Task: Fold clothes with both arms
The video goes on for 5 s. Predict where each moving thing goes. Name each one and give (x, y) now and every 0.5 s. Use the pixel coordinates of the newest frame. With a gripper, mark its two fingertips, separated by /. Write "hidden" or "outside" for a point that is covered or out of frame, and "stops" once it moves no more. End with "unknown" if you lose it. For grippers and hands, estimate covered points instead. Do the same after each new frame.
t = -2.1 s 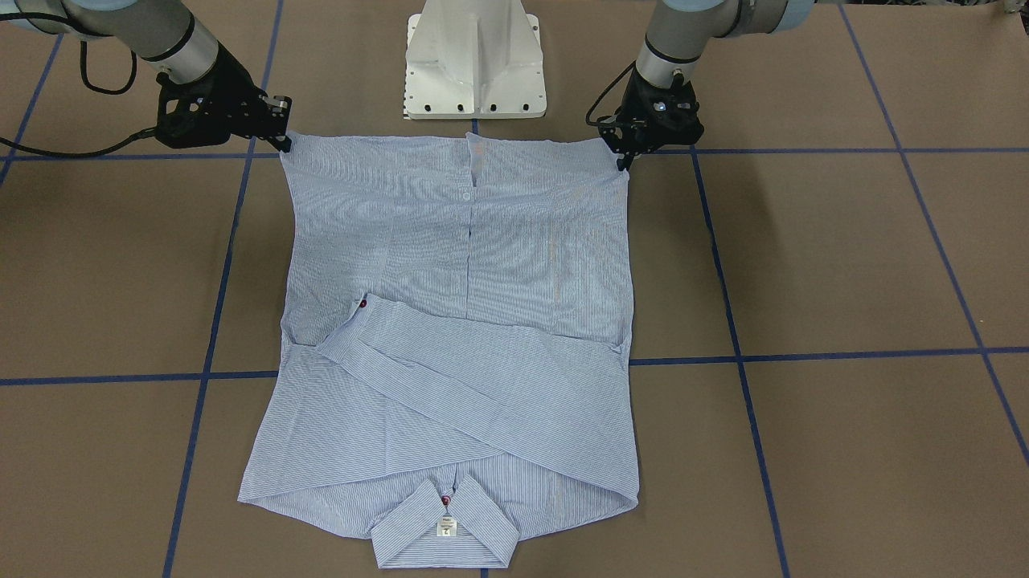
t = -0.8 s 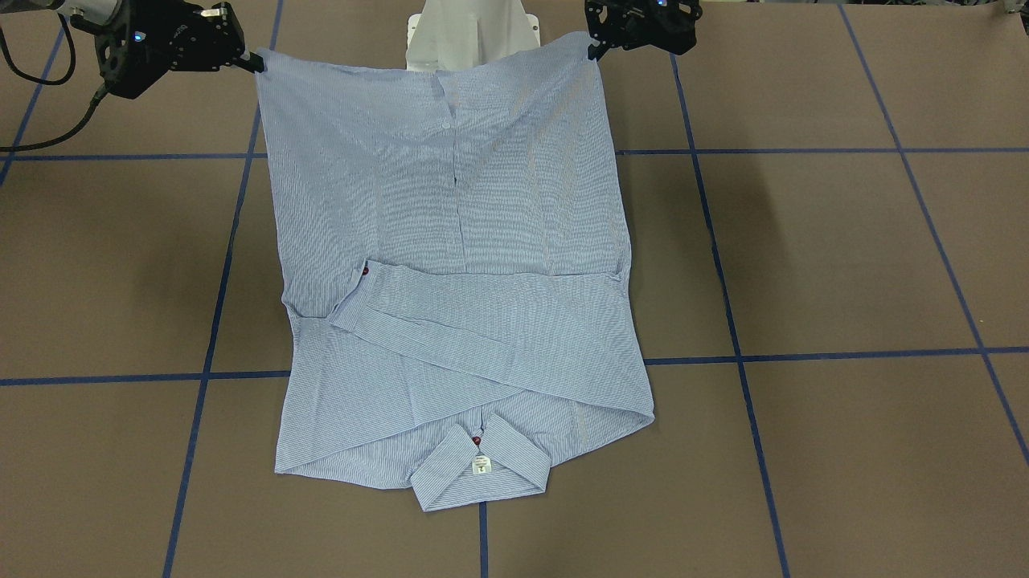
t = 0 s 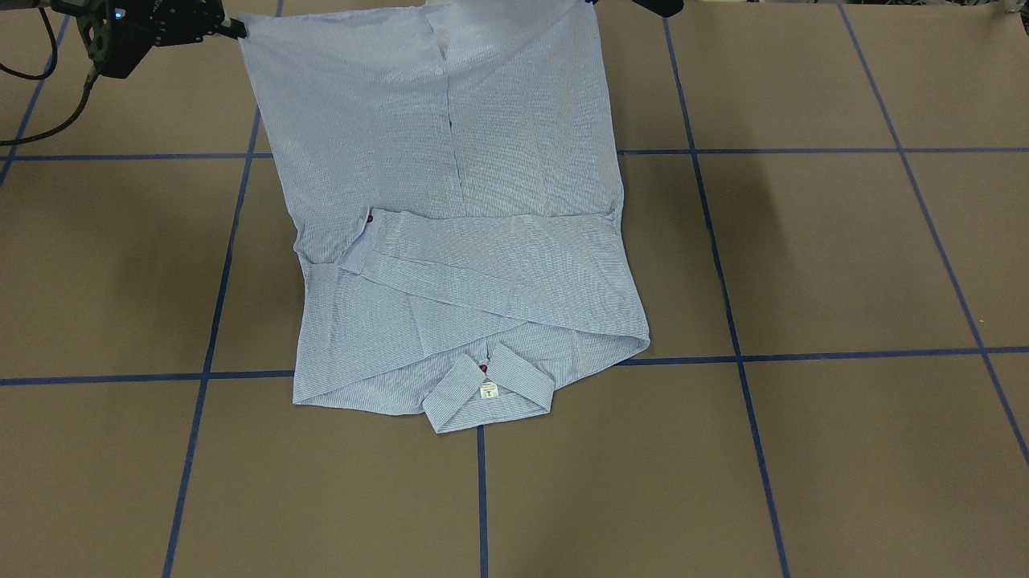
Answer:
light blue striped shirt: (458, 214) (462, 240) (466, 270) (469, 298) stops
robot's left gripper: (588, 1)/(587, 1) (592, 37)/(591, 37) (614, 130)/(613, 130) (626, 211)/(625, 211) (643, 273)/(643, 273) (650, 292)/(649, 292) (648, 292)/(647, 292) (648, 293)/(646, 293) (684, 297)/(643, 299) (692, 286)/(642, 287) (689, 278)/(639, 279)
robot's right gripper: (245, 35)/(245, 35) (249, 87)/(248, 87) (249, 177)/(248, 177) (261, 259)/(261, 259) (269, 319)/(269, 319) (276, 340)/(276, 340) (282, 340)/(282, 340) (282, 342)/(281, 342) (288, 329)/(251, 335) (299, 269)/(257, 279) (323, 242)/(281, 251)

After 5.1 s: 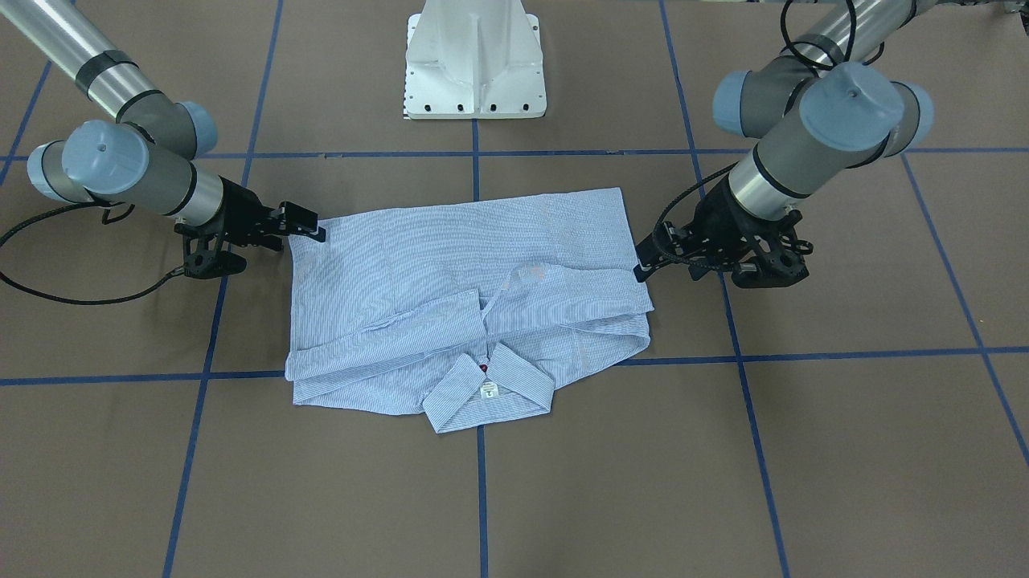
light blue striped shirt: (468, 302) (463, 298) (459, 294) (451, 285) (428, 252) (406, 218) (397, 206) stops
robot's left gripper: (689, 277)/(638, 278) (690, 278)/(640, 279) (691, 279)/(641, 281) (693, 279)/(643, 281) (694, 280)/(644, 281) (694, 280)/(643, 281) (668, 254)/(618, 252) (601, 200)/(555, 205) (585, 184)/(543, 195) stops
robot's right gripper: (324, 240)/(282, 249) (323, 231)/(287, 240) (310, 236)/(305, 237) (302, 194)/(302, 194) (297, 107)/(297, 107) (314, 62)/(313, 63) (328, 80)/(308, 95) (310, 97)/(272, 129) (300, 103)/(262, 136) stops

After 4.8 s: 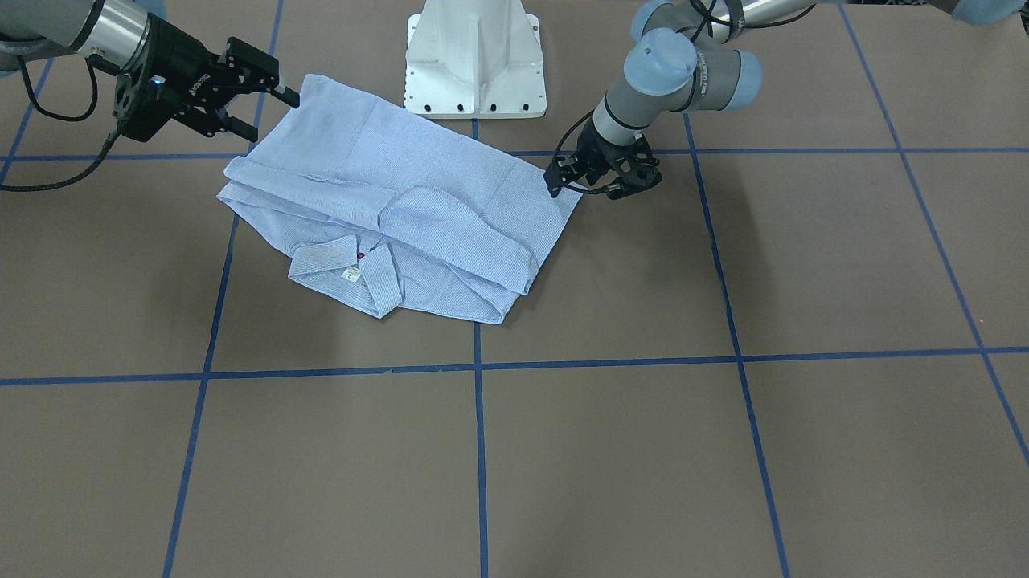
light blue striped shirt: (397, 206) (397, 206) (397, 206) (413, 222) (435, 245) (441, 274) (442, 297) (447, 306) (451, 316) stops
robot's left gripper: (588, 183)/(551, 194) (583, 185)/(553, 195) (567, 188)/(563, 189) (577, 210)/(576, 210) (596, 258)/(595, 258) (563, 354)/(563, 354) (538, 433)/(537, 433) (548, 457)/(546, 458) (618, 442)/(566, 446) (711, 385)/(660, 382) (733, 365)/(683, 361)
robot's right gripper: (299, 106)/(260, 138) (299, 107)/(260, 139) (296, 108)/(257, 140) (293, 111)/(253, 142) (281, 116)/(242, 147) (268, 114)/(229, 146) (261, 116)/(222, 148) (258, 123)/(218, 154) (272, 152)/(229, 179) (352, 195)/(295, 213) (410, 241)/(346, 251)

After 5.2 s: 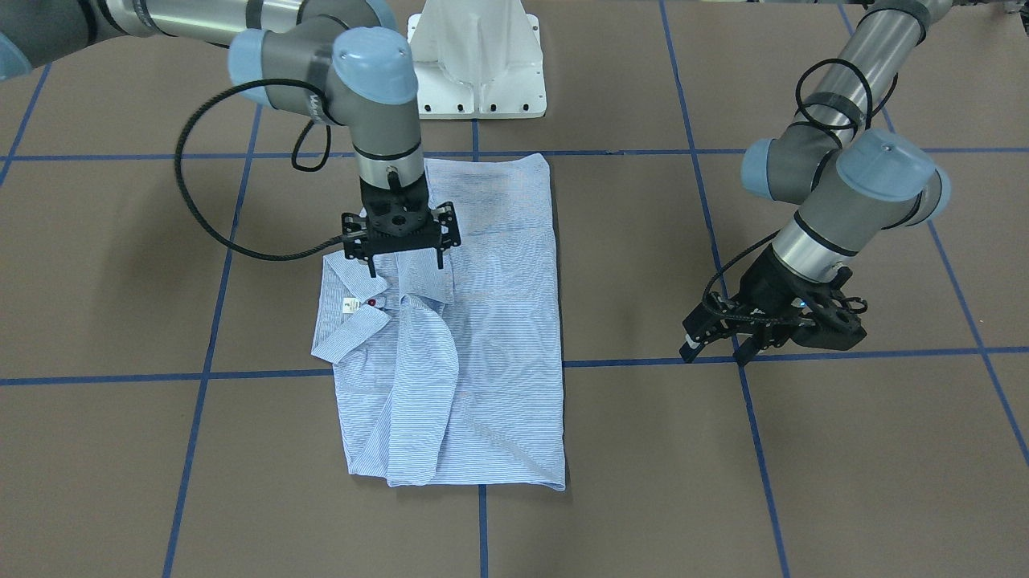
light blue striped shirt: (455, 323) (455, 323) (455, 323) (455, 323) (455, 323) (448, 324) (439, 326) stops
robot's left gripper: (734, 364)/(685, 360) (734, 365)/(685, 362) (733, 370)/(684, 367) (729, 369)/(680, 367) (725, 370)/(676, 367) (715, 369)/(665, 365) (706, 370)/(656, 365) (701, 369)/(651, 365) (700, 368)/(650, 365) (658, 306)/(610, 300) (582, 205)/(537, 204)
robot's right gripper: (435, 266)/(373, 274) (463, 301)/(405, 306) (457, 315)/(400, 318) (450, 320)/(394, 323) (438, 326)/(382, 330) (398, 331)/(340, 336) (332, 323)/(270, 331) (300, 322)/(236, 331) (325, 310)/(259, 323) (352, 250)/(287, 264) (366, 188)/(304, 199)

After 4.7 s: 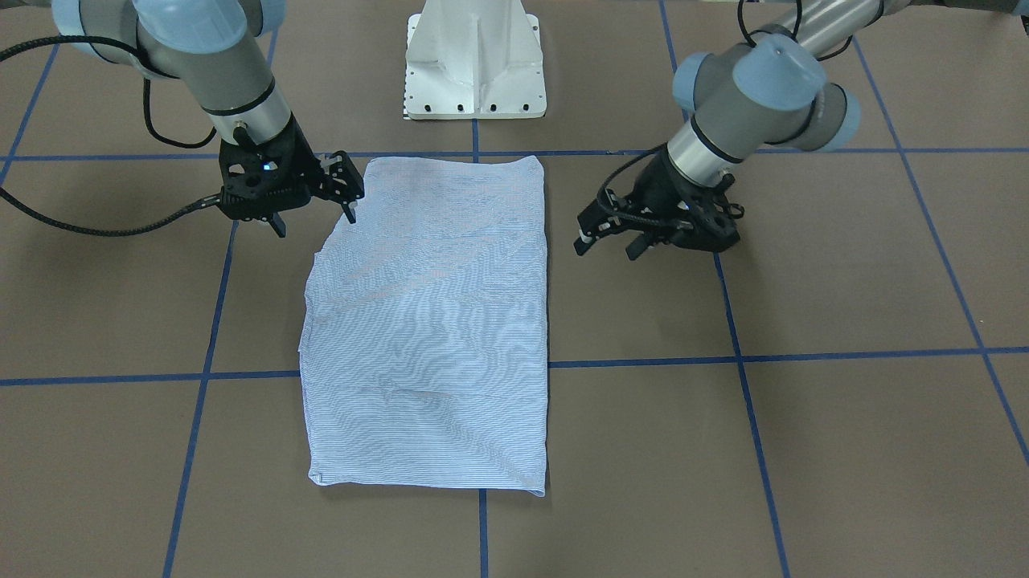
robot's left gripper: (629, 263)/(581, 257) (563, 191)/(520, 191) (548, 179)/(509, 182) (542, 181)/(509, 184) (529, 183)/(521, 183) (521, 178)/(521, 178) stops
robot's right gripper: (352, 226)/(287, 239) (375, 177)/(314, 188) (381, 170)/(321, 181) (381, 170)/(321, 180) (381, 170)/(320, 180) (394, 165)/(337, 168) (409, 165)/(358, 156) (411, 176)/(365, 160) (403, 183)/(359, 164) (407, 173)/(363, 155) (410, 174)/(366, 156)

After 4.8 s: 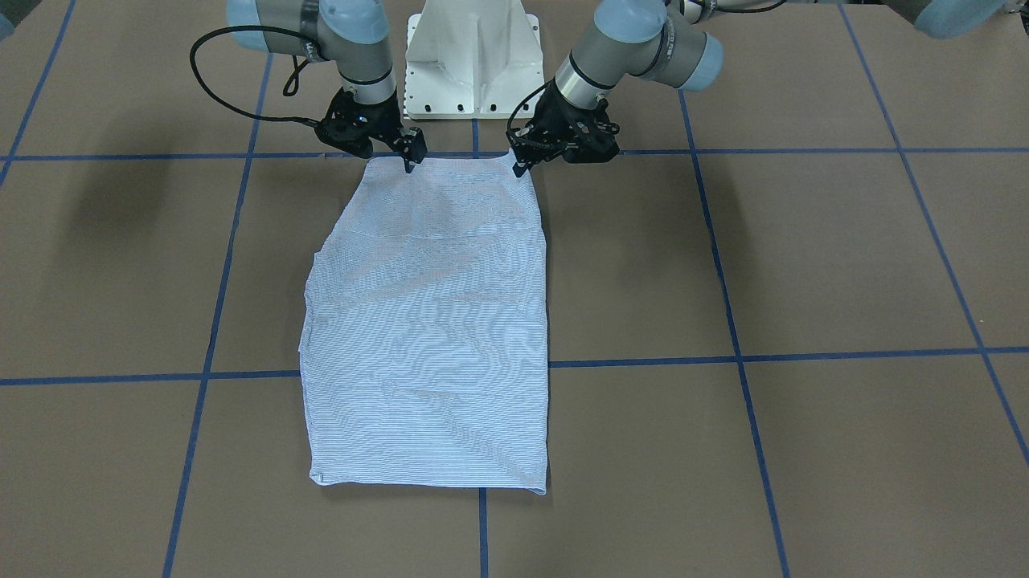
light blue striped shirt: (434, 328) (434, 328) (434, 328) (434, 328) (434, 328) (433, 326) (433, 325) (432, 323) (432, 319) (433, 312) (447, 269)
robot's left gripper: (517, 176)/(517, 176) (517, 176)/(517, 176) (517, 176)/(517, 176) (517, 176)/(517, 176) (517, 176)/(516, 176) (517, 177)/(517, 177) (518, 177)/(517, 177) (518, 178)/(518, 178) (517, 175)/(516, 175) (511, 148)/(510, 148) (514, 104)/(513, 104)
robot's right gripper: (410, 172)/(366, 155) (410, 176)/(366, 159) (413, 181)/(370, 164) (416, 183)/(373, 166) (410, 183)/(368, 166) (407, 184)/(365, 166) (404, 183)/(376, 170) (399, 177)/(390, 173) (399, 174)/(396, 173) (401, 164)/(399, 163) (410, 115)/(407, 114)

